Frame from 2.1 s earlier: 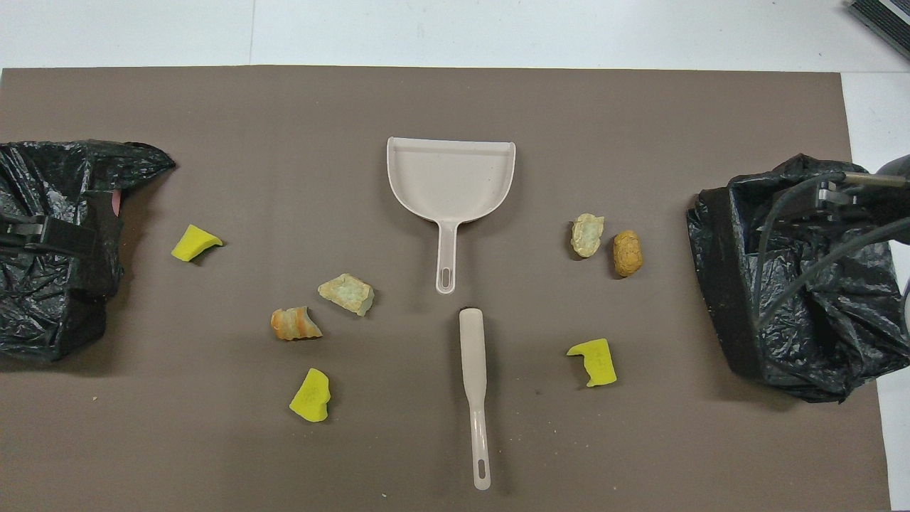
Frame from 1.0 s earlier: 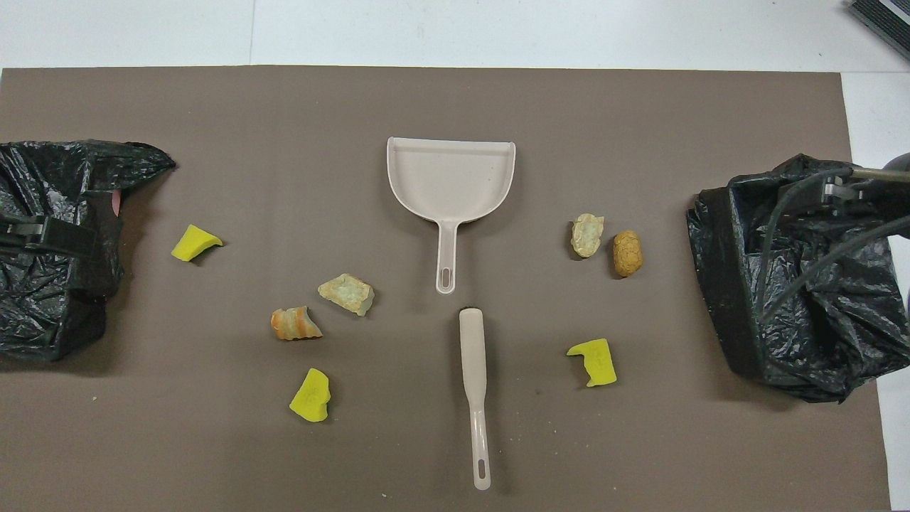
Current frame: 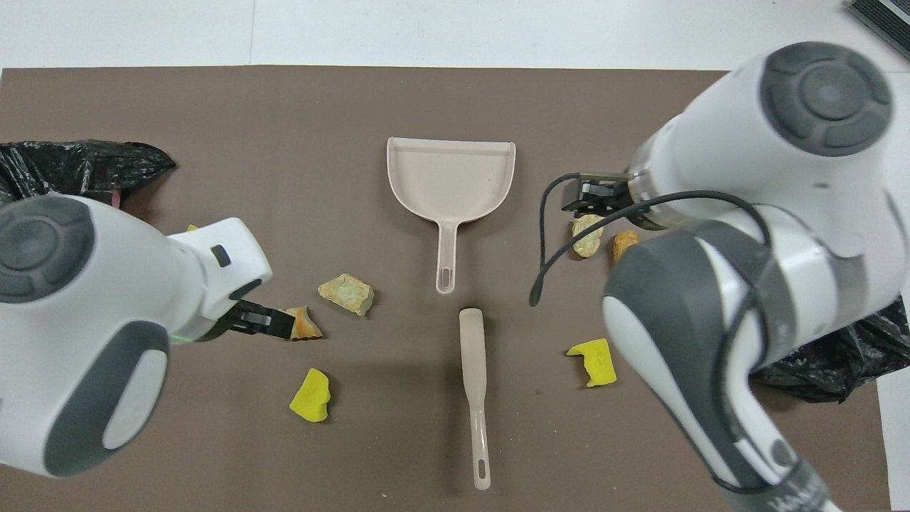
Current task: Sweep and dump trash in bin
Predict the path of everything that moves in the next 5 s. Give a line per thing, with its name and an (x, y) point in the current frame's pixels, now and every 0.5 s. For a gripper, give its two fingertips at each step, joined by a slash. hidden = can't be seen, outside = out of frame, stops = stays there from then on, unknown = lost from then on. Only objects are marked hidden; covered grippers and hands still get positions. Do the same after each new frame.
beige dustpan: (451, 195) (451, 195) (451, 195) (451, 195) (451, 195) (452, 196) (459, 188) (471, 168) (464, 198) (458, 239) (446, 257)
beige hand brush: (475, 394) (475, 394) (475, 394) (475, 394) (471, 394) (449, 391) (411, 381) (350, 358) (285, 326) (200, 292) (171, 292)
robot's left gripper: (278, 326)/(212, 311) (383, 377)/(326, 366) (463, 418)/(408, 411) (495, 444)/(441, 438) (484, 434)/(461, 432) (459, 432)/(444, 432) (408, 417)/(393, 418) (348, 393)/(332, 394) (257, 344)/(240, 347) (172, 323)/(155, 326) (196, 326)/(180, 329)
robot's right gripper: (646, 219)/(576, 210) (514, 244)/(455, 236) (476, 244)/(423, 239) (473, 243)/(420, 238) (479, 256)/(429, 252) (463, 258)/(445, 256) (470, 242)/(452, 245) (539, 221)/(524, 235) (546, 231)/(538, 248) (532, 243)/(530, 262) (520, 245)/(520, 264)

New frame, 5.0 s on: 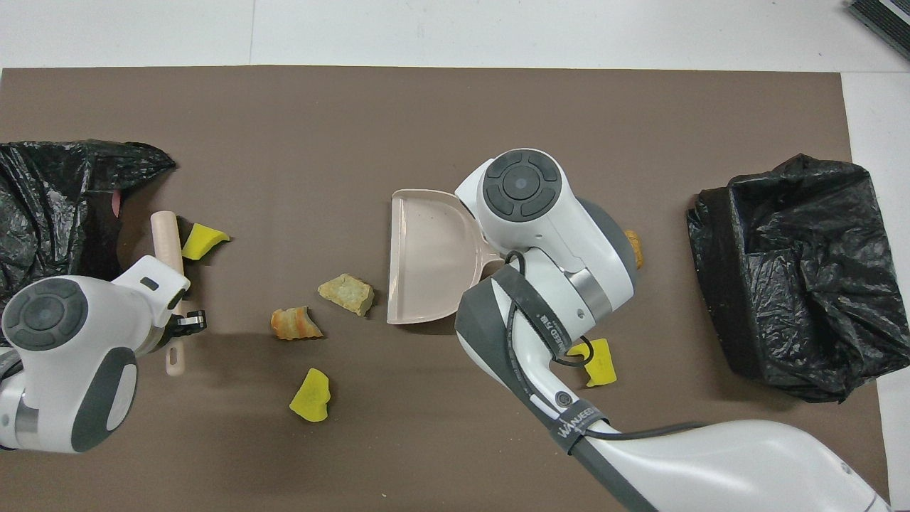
beige hand brush: (171, 292) (209, 294) (328, 309) (393, 323) (342, 355) (314, 391) (320, 398) (326, 361) (355, 318) (404, 304) (389, 298)
yellow sponge wedge: (203, 240) (235, 242) (342, 246) (423, 251) (417, 252) (417, 252) (417, 252) (417, 252) (433, 246) (459, 240) (468, 240)
yellow sponge chunk: (310, 395) (310, 395) (310, 395) hidden hidden hidden hidden (348, 324) (386, 289) (433, 271) (441, 262)
striped croissant piece: (296, 324) (296, 324) hidden (296, 326) (296, 326) (296, 326) (296, 326) (312, 298) (368, 257) (427, 238) (439, 228)
beige angular bread chunk: (347, 294) (347, 294) (371, 296) (439, 302) (439, 302) (439, 302) (439, 302) (439, 302) (439, 302) (440, 301) (445, 292)
robot's left gripper: (195, 326)/(179, 329) (286, 337)/(271, 341) (372, 346)/(358, 348) (414, 355)/(400, 358) (366, 387)/(352, 397) (354, 412)/(347, 427) (383, 440)/(375, 454) (351, 381)/(339, 391) (366, 347)/(353, 353) (420, 339)/(405, 340) (383, 324)/(369, 326)

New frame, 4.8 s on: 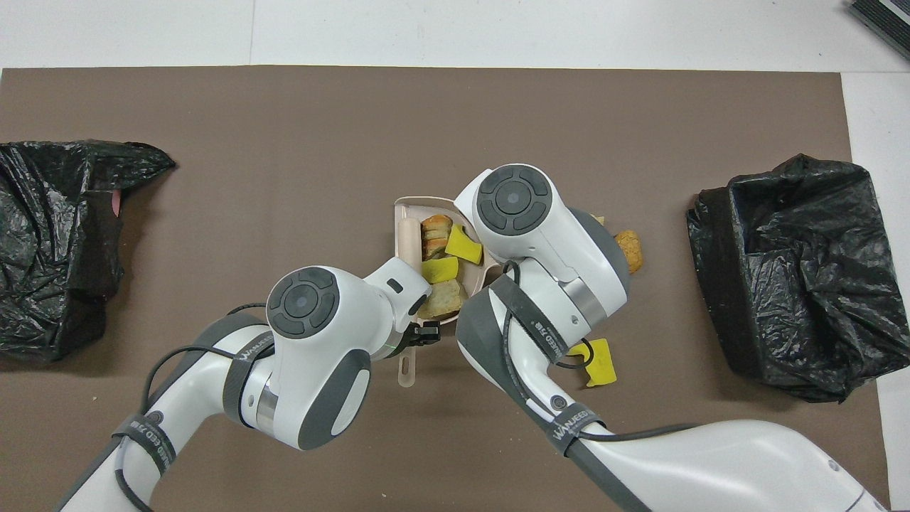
beige dustpan: (449, 265) (462, 238) (468, 228) (669, 225) (826, 239) (864, 266) (888, 261) (885, 267) (902, 262) (829, 212) (736, 163)
beige hand brush: (408, 300) (345, 292) (347, 300) (384, 353) (409, 383) stops
yellow sponge wedge: (464, 246) (478, 226) (483, 218) (681, 214) (841, 225) (887, 249) (899, 238) (852, 254) (845, 262) (839, 259) hidden
yellow sponge chunk: (439, 269) (445, 246) (451, 236) (647, 237) (804, 252) (847, 277) (859, 268) (807, 280) (802, 279) (802, 279) hidden
striped croissant piece: (435, 236) (449, 209) (455, 199) (646, 197) (799, 209) (841, 234) (854, 225) (795, 236) (764, 229) hidden (761, 228)
beige angular bread chunk: (442, 299) (451, 276) (456, 268) (656, 271) (816, 288) (863, 311) (880, 300) (819, 322) (823, 334) hidden hidden
robot's left gripper: (407, 329)/(392, 330) (356, 328)/(341, 330) (395, 385)/(380, 387) (430, 434)/(415, 435) (413, 397)/(375, 406) (359, 307)/(305, 333) (266, 266)/(205, 283) (165, 267)/(96, 272) (133, 252)/(57, 248) (116, 243)/(39, 242) (106, 254)/(29, 249)
robot's right gripper: (524, 244)/(524, 263) (539, 227)/(538, 245) (633, 182)/(633, 202) (821, 183)/(822, 204) outside outside outside outside outside outside (854, 160)/(845, 186)

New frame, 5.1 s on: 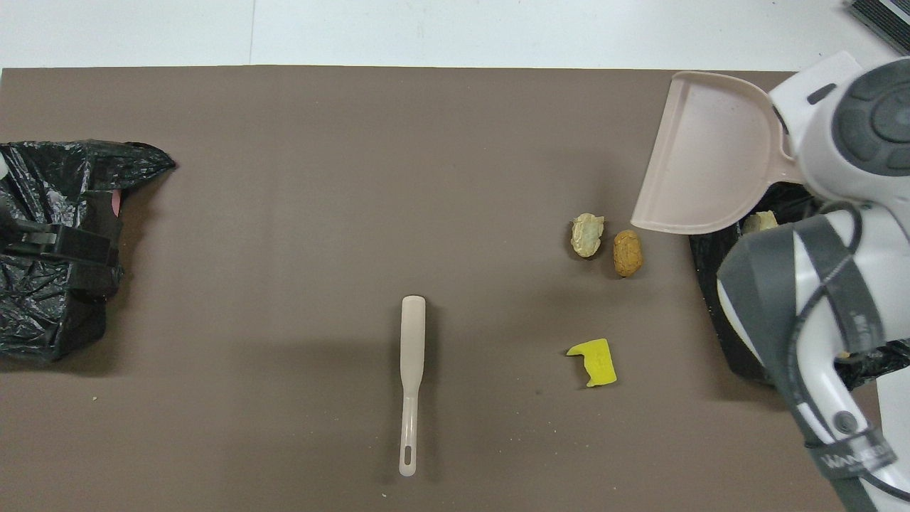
beige dustpan: (722, 158) (573, 127) (490, 142) (459, 155) (414, 180) stops
robot's right gripper: (832, 161)/(822, 186) (632, 178)/(613, 193) (506, 208)/(486, 212) (439, 229)/(420, 230) (420, 236)/(401, 236) (424, 234)/(395, 233) (434, 220)/(378, 217) (433, 252)/(370, 250) (447, 364)/(385, 363) (455, 438)/(396, 437) (436, 435)/(391, 435)

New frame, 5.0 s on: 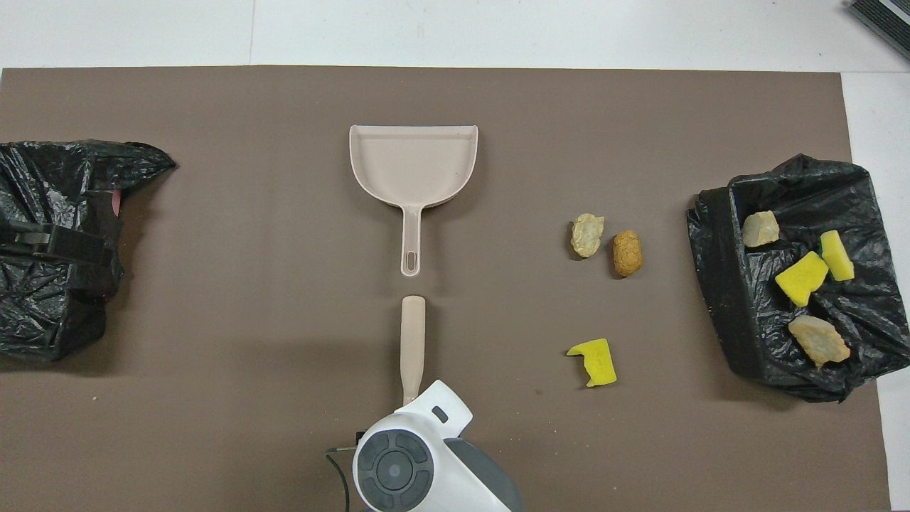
beige dustpan: (414, 182) (414, 182) (414, 182) (414, 182) (414, 182) (414, 182) (414, 182) (413, 184) (410, 204) (425, 245) (456, 280)
beige hand brush: (411, 381) (411, 381) (469, 374) (553, 396) (597, 413) (577, 417) (573, 375) (562, 323) (619, 293) (654, 281) (631, 279)
L-shaped yellow sponge piece: (594, 361) (594, 361) (594, 361) (594, 361) (594, 361) (593, 357) (582, 318) (550, 267) (547, 267) stops
robot's left gripper: (102, 257)/(25, 251) (133, 260)/(58, 250) (277, 223)/(211, 212) (378, 213)/(323, 207) (414, 222)/(361, 220) (439, 246)/(392, 243) (422, 238)/(397, 237) (407, 243)/(390, 239) (352, 258)/(340, 245) (362, 287)/(357, 271) (392, 318)/(387, 300)
robot's right gripper: (436, 435)/(390, 435) (418, 435)/(403, 434) (468, 440)/(452, 437) (552, 448)/(537, 439) (561, 478)/(549, 465) (543, 457)/(532, 444) (537, 395)/(525, 384) (538, 364)/(525, 354) (636, 338)/(620, 333) (673, 328)/(657, 329) (623, 326)/(608, 327)

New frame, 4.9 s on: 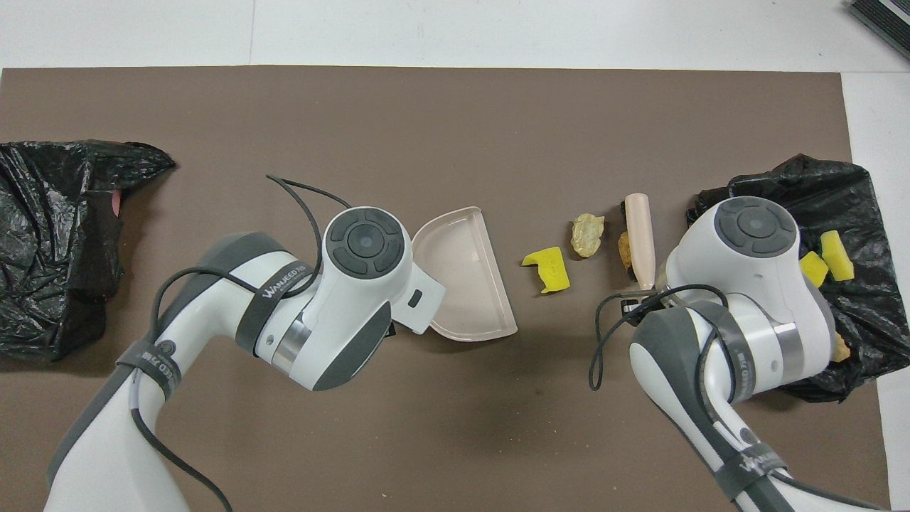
beige dustpan: (454, 279) (466, 289) (468, 287) (468, 286) (466, 288) (465, 289) (444, 271) (410, 245) (336, 193) (227, 174) (132, 210)
beige hand brush: (646, 276) (553, 293) (534, 308) (611, 287) (615, 294) (565, 314) (528, 312) (518, 321) (465, 395) (439, 437) (439, 443)
L-shaped yellow sponge piece: (547, 267) (511, 287) (487, 305) (487, 305) (487, 307) (483, 311) (452, 294) (413, 269) (343, 220) (234, 208) (140, 244)
pale oval food scrap: (587, 235) (518, 252) (493, 268) (493, 267) (492, 269) (483, 270) (447, 246) (415, 220) (341, 165) (232, 146) (142, 179)
brown nugget: (630, 250) (595, 260) hidden (586, 266) (574, 268) (528, 279) (473, 267) (438, 240) (366, 187) (261, 171) (168, 209)
robot's left gripper: (389, 315)/(384, 298) (396, 321)/(390, 304) (398, 319)/(393, 302) (398, 321)/(393, 304) (396, 326)/(390, 309) (393, 329)/(388, 312) (371, 301)/(365, 285) (308, 259)/(302, 242) (234, 227)/(227, 209) (124, 210)/(117, 191) (28, 249)/(26, 229)
robot's right gripper: (637, 325)/(622, 326) (557, 352)/(542, 354) (571, 345)/(555, 346) (647, 321)/(631, 320) (631, 346)/(616, 348) (549, 380)/(534, 384) (549, 370)/(533, 372) (520, 400)/(503, 401) (468, 480)/(451, 482) (455, 503)/(439, 505) (455, 504)/(439, 505)

